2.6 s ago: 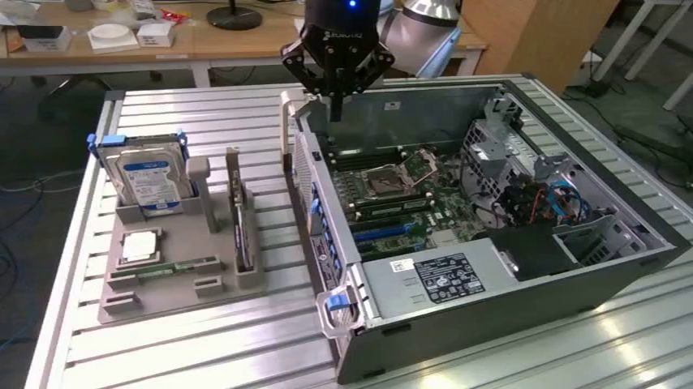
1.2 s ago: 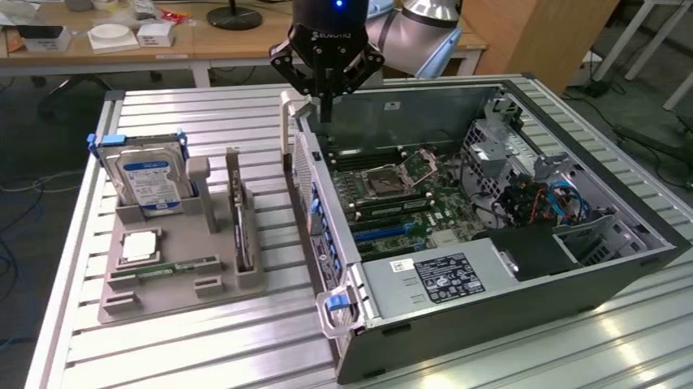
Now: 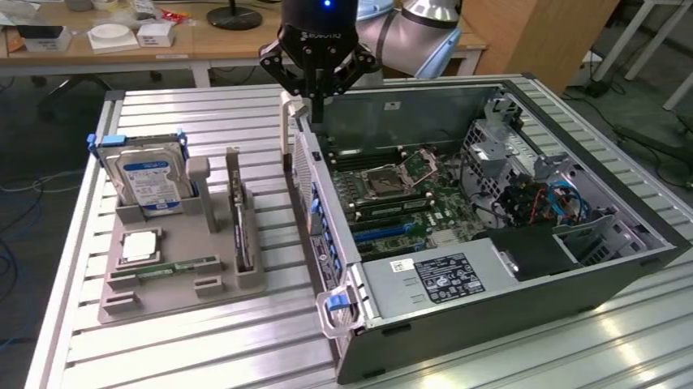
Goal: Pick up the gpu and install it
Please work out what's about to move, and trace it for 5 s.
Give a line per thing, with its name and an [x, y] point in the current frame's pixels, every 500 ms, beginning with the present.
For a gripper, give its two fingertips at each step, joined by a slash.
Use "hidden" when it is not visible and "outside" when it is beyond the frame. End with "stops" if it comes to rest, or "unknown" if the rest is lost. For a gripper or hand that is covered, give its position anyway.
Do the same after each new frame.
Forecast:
gripper: [315, 121]/[315, 121] [308, 121]/[308, 121] [305, 122]/[305, 122] [300, 122]/[299, 122] [291, 123]/[291, 123] [284, 124]/[284, 124] [276, 124]/[275, 124] [275, 124]/[274, 124] [272, 125]/[272, 125] [264, 125]/[264, 125] [258, 126]/[258, 126]

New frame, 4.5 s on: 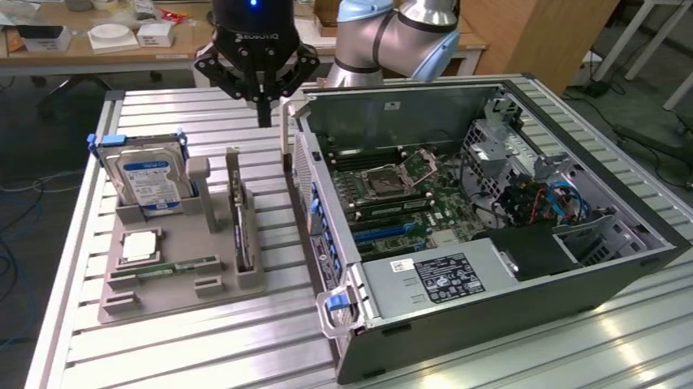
gripper: [264, 125]/[264, 125] [258, 126]/[258, 126] [247, 127]/[246, 127] [246, 127]/[245, 127] [245, 127]/[245, 127] [243, 127]/[243, 127] [241, 128]/[241, 128] [238, 130]/[237, 130] [235, 134]/[235, 134] [236, 141]/[236, 141] [236, 145]/[236, 145]

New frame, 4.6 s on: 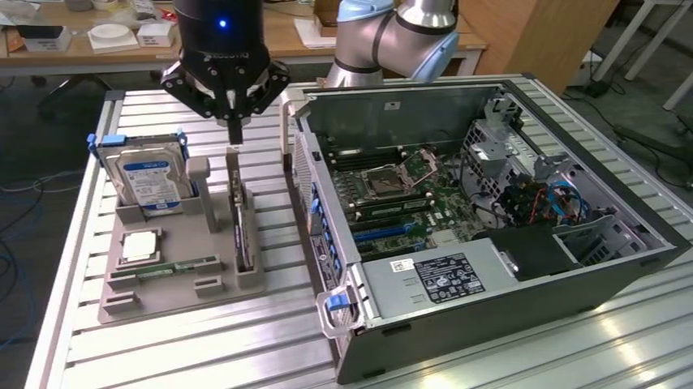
gripper: [236, 142]/[236, 142] [235, 146]/[235, 146] [235, 148]/[235, 148] [235, 148]/[235, 148] [235, 148]/[235, 148] [236, 148]/[235, 148] [243, 147]/[227, 149] [247, 147]/[215, 150] [247, 152]/[215, 156] [248, 158]/[216, 161] [248, 163]/[217, 166]

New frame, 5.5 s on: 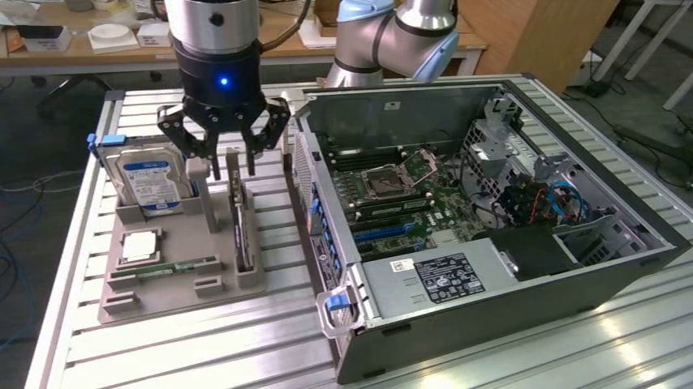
gripper: [250, 174]/[219, 178] [250, 179]/[219, 184] [250, 182]/[220, 187] [251, 186]/[220, 192] [252, 191]/[222, 196] [253, 197]/[223, 202] [253, 201]/[224, 206] [254, 205]/[225, 210] [254, 210]/[226, 215] stops

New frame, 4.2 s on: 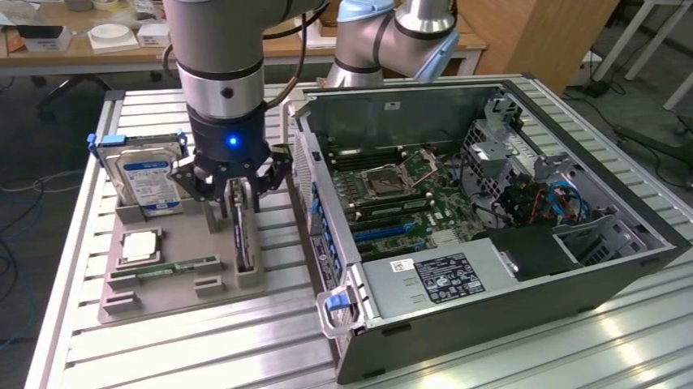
gripper: [255, 210]/[226, 215] [253, 211]/[225, 215] [254, 214]/[225, 219] [254, 218]/[226, 223] [255, 222]/[227, 226] [255, 225]/[228, 229] [256, 229]/[229, 233] stops

